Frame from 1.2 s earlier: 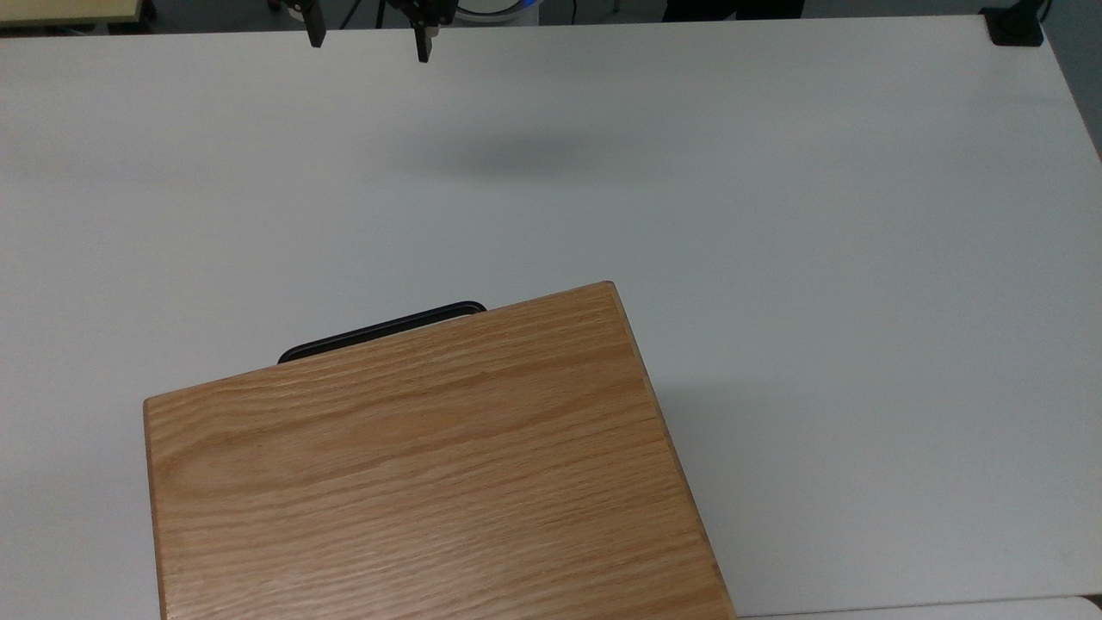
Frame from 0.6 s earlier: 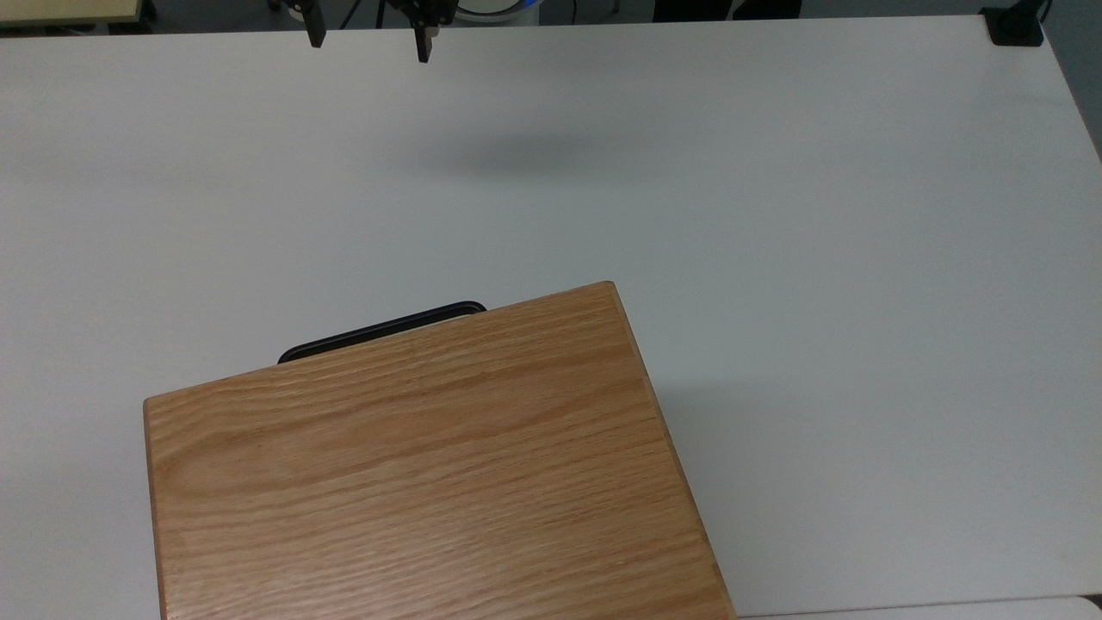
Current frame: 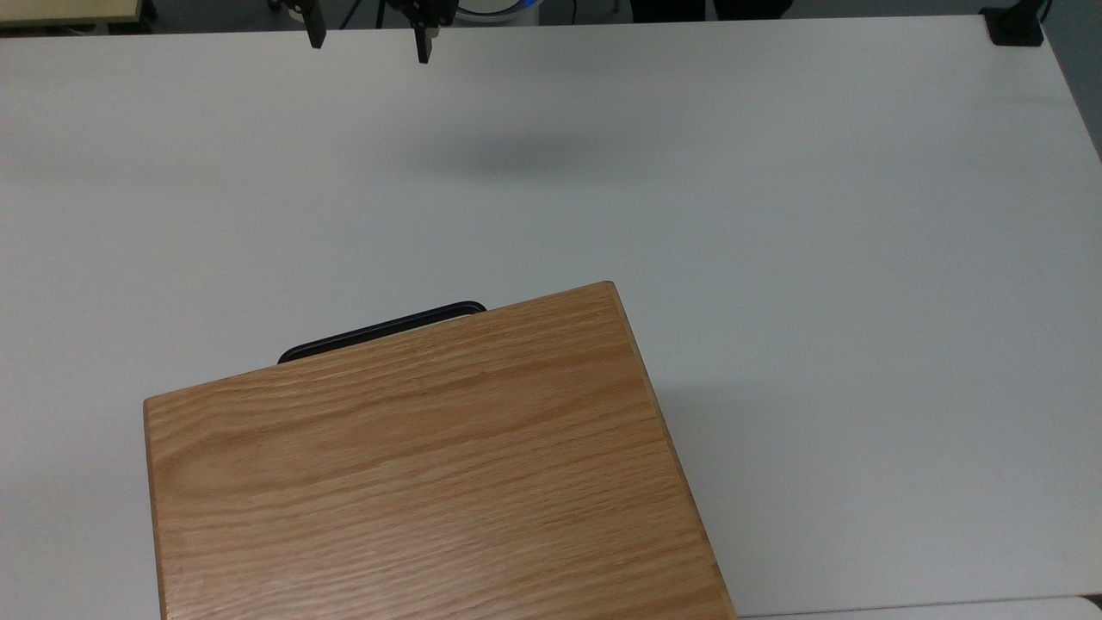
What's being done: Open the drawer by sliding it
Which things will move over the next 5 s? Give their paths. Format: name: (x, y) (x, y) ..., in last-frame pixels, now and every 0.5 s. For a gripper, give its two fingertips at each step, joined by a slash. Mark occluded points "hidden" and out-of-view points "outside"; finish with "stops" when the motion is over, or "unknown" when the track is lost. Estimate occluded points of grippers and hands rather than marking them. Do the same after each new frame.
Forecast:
wooden drawer with black handle: (425, 493) (425, 493) (425, 493) (425, 493) (425, 493) (425, 493) (425, 493) (424, 485) (420, 467) (407, 399) (396, 331)
gripper: (330, 45)/(425, 58) (330, 46)/(425, 58) (336, 40)/(424, 66) (353, 89)/(408, 137) (333, 193)/(348, 238) (339, 287)/(346, 321) (350, 317)/(356, 344) (350, 327)/(353, 338) (350, 316)/(352, 325) (342, 252)/(346, 261) (336, 191)/(342, 200)

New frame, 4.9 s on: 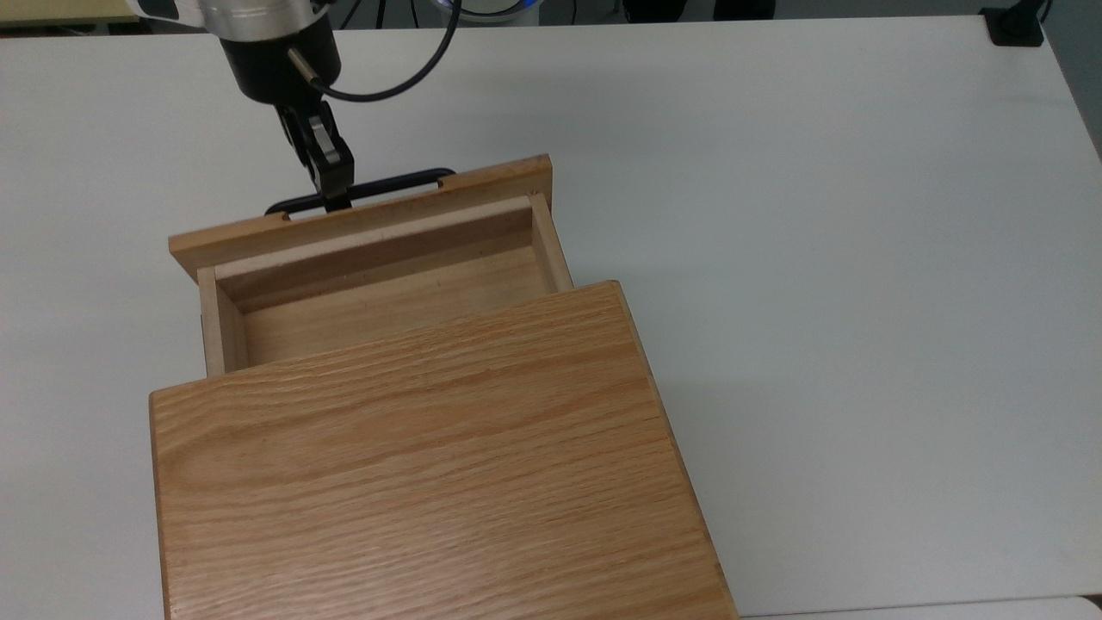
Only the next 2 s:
wooden drawer with black handle: (398, 341) (390, 308) (384, 281) stops
gripper: (338, 200)/(343, 210) (331, 164)/(338, 173) (323, 117)/(346, 141) (286, 55)/(346, 100) (316, 22)/(399, 54)

